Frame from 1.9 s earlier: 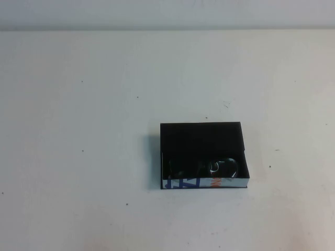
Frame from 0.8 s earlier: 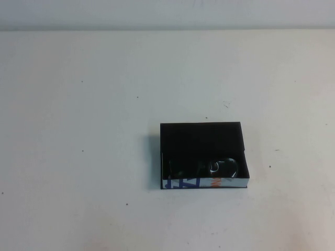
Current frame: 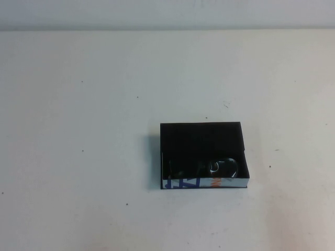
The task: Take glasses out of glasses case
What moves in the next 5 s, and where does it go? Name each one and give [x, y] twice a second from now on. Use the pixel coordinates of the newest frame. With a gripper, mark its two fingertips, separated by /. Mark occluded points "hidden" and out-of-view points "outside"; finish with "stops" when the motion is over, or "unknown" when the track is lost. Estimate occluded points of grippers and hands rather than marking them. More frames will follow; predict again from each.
open black glasses case: [204, 155] [204, 155] [204, 156] [204, 158] [205, 161] stops
black robot gripper: outside outside outside [254, 148]/[282, 169] [227, 155]/[245, 171] [208, 164]/[220, 176] [203, 169]/[215, 180] [201, 168]/[213, 179] [201, 162]/[212, 174] [204, 161]/[216, 174] [204, 165]/[215, 178]

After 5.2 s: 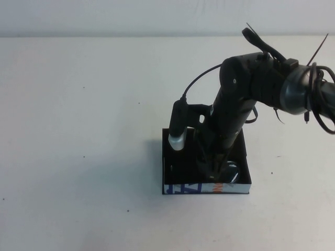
black-framed glasses: [205, 173] [205, 170] [208, 155] [287, 135] [298, 159] [294, 169] [291, 171] [288, 171] [285, 170] stops
open black glasses case: [205, 161] [205, 160] [205, 159] [204, 153] stops
black robot gripper: [202, 167]/[214, 180] [202, 170]/[213, 181] [207, 157]/[213, 165] [278, 127]/[283, 133] [290, 150]/[294, 156] [284, 159]/[288, 165] outside outside outside outside outside

